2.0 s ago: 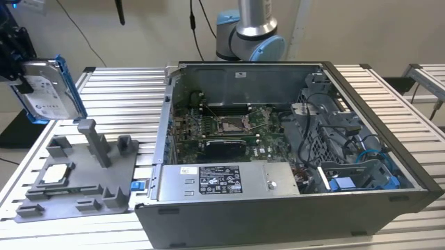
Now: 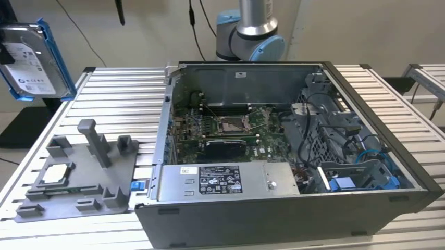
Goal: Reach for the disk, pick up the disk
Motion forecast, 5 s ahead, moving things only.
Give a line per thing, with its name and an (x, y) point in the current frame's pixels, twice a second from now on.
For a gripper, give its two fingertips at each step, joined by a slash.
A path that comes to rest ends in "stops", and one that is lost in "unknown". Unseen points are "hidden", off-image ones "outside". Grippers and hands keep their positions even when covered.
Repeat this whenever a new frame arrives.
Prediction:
hard disk in blue caddy: (34, 63) (32, 56) (30, 51) (27, 46) (27, 46) (31, 46) (36, 46) (43, 46) (51, 46) (58, 46) (66, 46)
gripper: (15, 61)/(15, 61) (15, 57)/(15, 57) (10, 49)/(10, 49) (8, 46)/(8, 46) (8, 46)/(8, 46) (13, 46)/(13, 46) (18, 45)/(18, 45) (26, 45)/(26, 45) (34, 45)/(34, 45) (42, 45)/(42, 45) (49, 45)/(49, 45)

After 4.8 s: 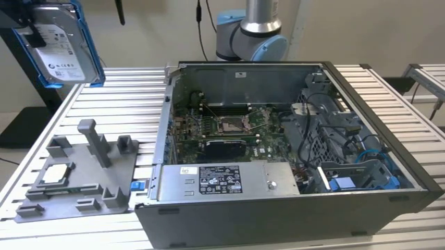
hard disk in blue caddy: (63, 46) (72, 46) (81, 46) (91, 46) (101, 45) (112, 45) (123, 45) (134, 45) (145, 45) (157, 45) (169, 44)
gripper: (46, 45)/(46, 45) (54, 44)/(54, 44) (65, 44)/(65, 44) (76, 44)/(76, 44) (88, 44)/(88, 44) (98, 43)/(98, 43) (109, 43)/(109, 43) (120, 43)/(120, 43) (132, 43)/(132, 43) (144, 42)/(144, 42) (156, 42)/(156, 42)

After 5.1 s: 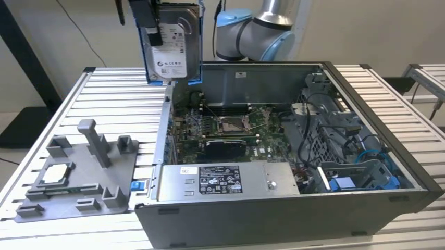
hard disk in blue caddy: (172, 44) (182, 44) (194, 44) (206, 44) (214, 43) (222, 42) (229, 40) (236, 38) (245, 36) (255, 35) (266, 34)
gripper: (159, 42)/(159, 42) (171, 42)/(171, 42) (182, 41)/(182, 41) (195, 41)/(195, 41) (205, 41)/(205, 41) (210, 39)/(210, 39) (216, 37)/(216, 37) (224, 34)/(224, 34) (232, 32)/(232, 32) (242, 30)/(242, 30) (253, 29)/(253, 29)

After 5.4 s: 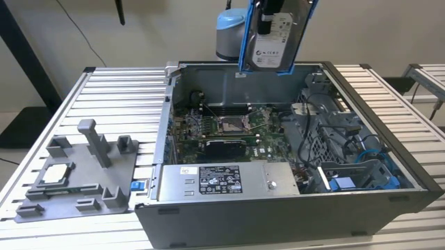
hard disk in blue caddy: (275, 33) (285, 33) (296, 33) (304, 34) (313, 34) (320, 34) (324, 35) (329, 35) (333, 35) stops
gripper: (262, 29)/(262, 29) (274, 29)/(274, 29) (285, 29)/(285, 29) (294, 29)/(294, 29) (302, 29)/(302, 29) (309, 29)/(309, 29) (315, 30)/(315, 30) (320, 30)/(320, 30) (322, 30)/(322, 30) stops

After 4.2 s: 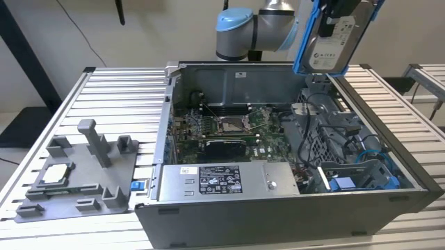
hard disk in blue caddy: (335, 35) (336, 36) (337, 37) (338, 37) (339, 38) (343, 40) (347, 43) (352, 46) (357, 49) (362, 52) (367, 56)
gripper: (323, 31)/(323, 31) (324, 31)/(324, 31) (324, 32)/(324, 32) (324, 32)/(324, 32) (325, 32)/(325, 32) (329, 34)/(329, 34) (333, 37)/(333, 37) (337, 40)/(337, 40) (341, 42)/(341, 42) (345, 45)/(345, 45) (350, 49)/(350, 49)

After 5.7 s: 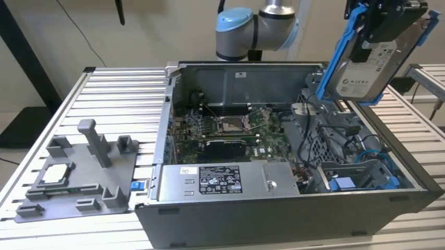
hard disk in blue caddy: (374, 60) (381, 66) (388, 72) (395, 78) (402, 85) (408, 91) (416, 99) (416, 104) (412, 109) (407, 114) (401, 120)
gripper: (357, 55)/(357, 55) (363, 60)/(363, 60) (370, 66)/(370, 66) (376, 72)/(376, 72) (385, 79)/(385, 79) (393, 87)/(393, 87) (400, 93)/(400, 93) (401, 98)/(401, 98) (396, 102)/(396, 102) (390, 108)/(390, 108) (386, 113)/(386, 113)

